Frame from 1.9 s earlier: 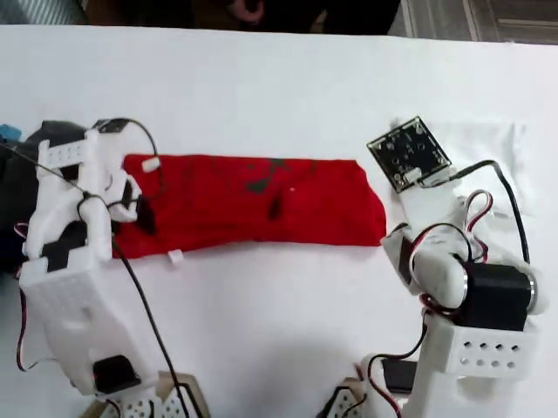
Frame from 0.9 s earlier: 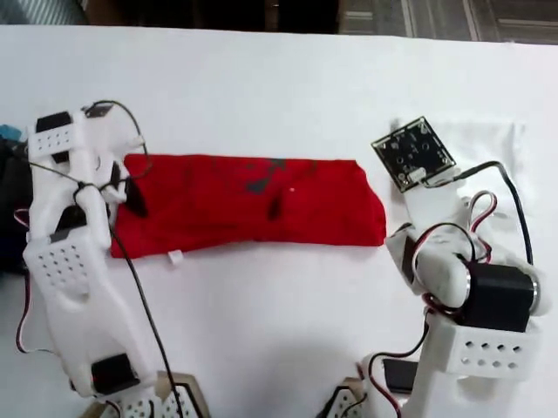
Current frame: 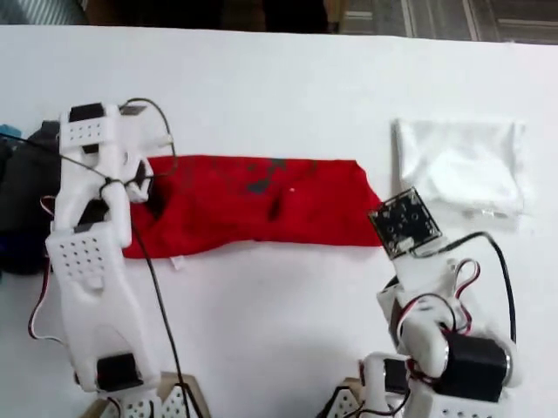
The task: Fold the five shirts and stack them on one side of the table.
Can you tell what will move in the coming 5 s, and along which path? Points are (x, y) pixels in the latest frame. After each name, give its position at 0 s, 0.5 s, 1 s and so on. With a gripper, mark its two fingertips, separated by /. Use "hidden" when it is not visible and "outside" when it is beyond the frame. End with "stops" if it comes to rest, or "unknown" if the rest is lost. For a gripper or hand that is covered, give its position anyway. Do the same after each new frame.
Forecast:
red shirt: (249, 203) (239, 206) (235, 208) (249, 207) (278, 205) (292, 203) (296, 203) (297, 204) stops
left gripper: (157, 218)/(144, 215) (133, 213)/(124, 213) (133, 207)/(127, 207) (184, 199)/(177, 198) (265, 190)/(258, 188) (307, 189)/(301, 186) (316, 186)/(307, 183) (318, 180)/(303, 177) (319, 173)/(300, 171) (292, 162)/(271, 160) (245, 148)/(226, 146)

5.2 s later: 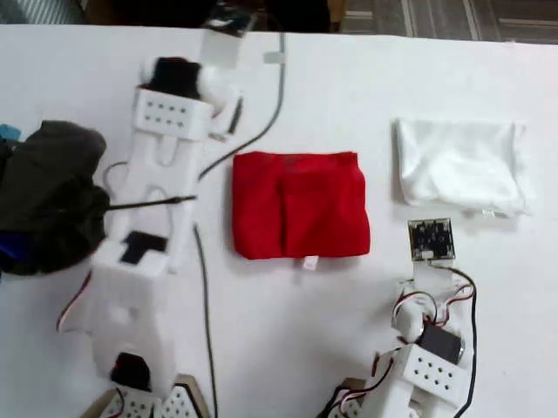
left gripper: (226, 142)/(208, 140) (157, 175)/(141, 175) (120, 207)/(103, 209) (115, 229)/(99, 231) (117, 232)/(101, 235) stops
right gripper: (405, 314)/(418, 314) (403, 309)/(416, 309) (381, 279)/(395, 276) (327, 232)/(341, 225) (292, 209)/(306, 203) (263, 190)/(279, 183) (264, 180)/(283, 173) (269, 176)/(291, 168) (287, 193)/(311, 183) (307, 212)/(332, 200) (329, 212)/(351, 203)

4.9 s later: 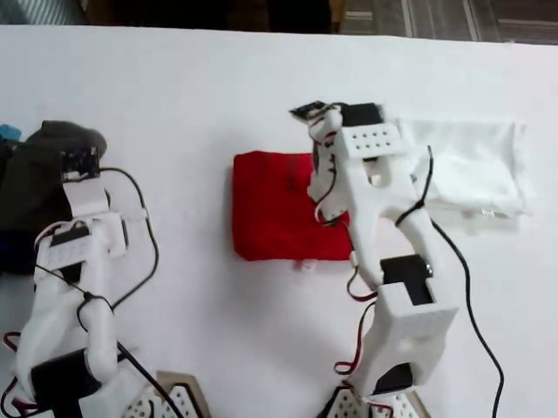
right gripper: (325, 223)/(348, 212) (343, 171)/(364, 167) (338, 171)/(359, 168) (333, 172)/(354, 168) (329, 175)/(350, 171) (332, 183)/(348, 180) (328, 179)/(341, 176) (310, 167)/(321, 164) (323, 145)/(336, 143) (258, 187)/(270, 181) (290, 167)/(303, 162)

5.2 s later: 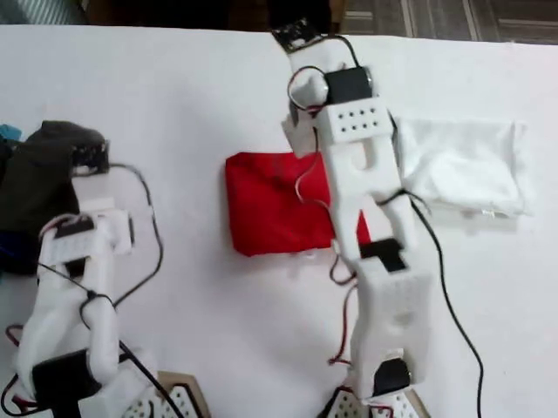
left gripper: (126, 229)/(109, 232) (188, 186)/(172, 185) (210, 184)/(194, 181) (231, 182)/(215, 177) (243, 181)/(227, 176) (252, 180)/(237, 176) (258, 180)/(242, 177) (256, 178)/(240, 175) (264, 178)/(248, 173) (263, 209)/(248, 204) (250, 247)/(236, 240)
right gripper: (303, 159)/(316, 155) (323, 209)/(337, 204) (329, 224)/(342, 219) (335, 238)/(348, 235) (332, 243)/(346, 239) (328, 245)/(342, 241) (326, 247)/(339, 243) (326, 249)/(339, 245) (343, 235)/(356, 232) (356, 187)/(371, 185) (335, 176)/(349, 174)

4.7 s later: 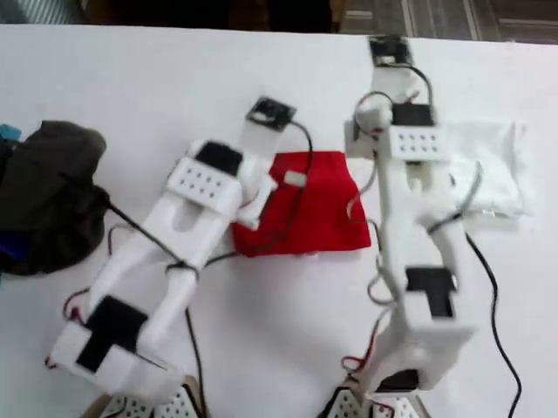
left gripper: (255, 228)/(241, 222) (247, 259)/(233, 253) (248, 253)/(235, 246) (254, 270)/(240, 262) (228, 259)/(214, 253) (186, 263)/(170, 259) (152, 266)/(135, 264) stops
right gripper: (354, 164)/(369, 163) (323, 184)/(337, 181) (320, 175)/(334, 172) (325, 156)/(340, 154) (345, 160)/(360, 159) (338, 182)/(353, 179) (333, 199)/(349, 194) (335, 196)/(353, 191) (333, 199)/(357, 194) (325, 206)/(354, 201) (315, 209)/(342, 201)

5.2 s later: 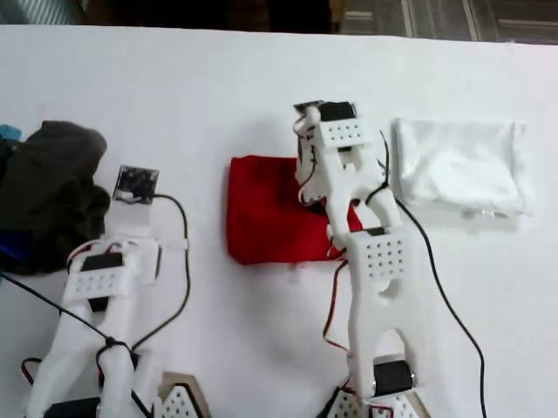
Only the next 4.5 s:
red shirt: (295, 210) (316, 193) (370, 152) (425, 144) (462, 136) (469, 146) (470, 152) stops
right gripper: (311, 210)/(337, 201) (344, 194)/(354, 190) (398, 160)/(405, 158) (457, 159)/(464, 157) (493, 156)/(500, 154) (502, 162)/(509, 161) (505, 158)/(517, 159) (513, 151)/(532, 156) (512, 163)/(529, 167) (511, 175)/(527, 178)

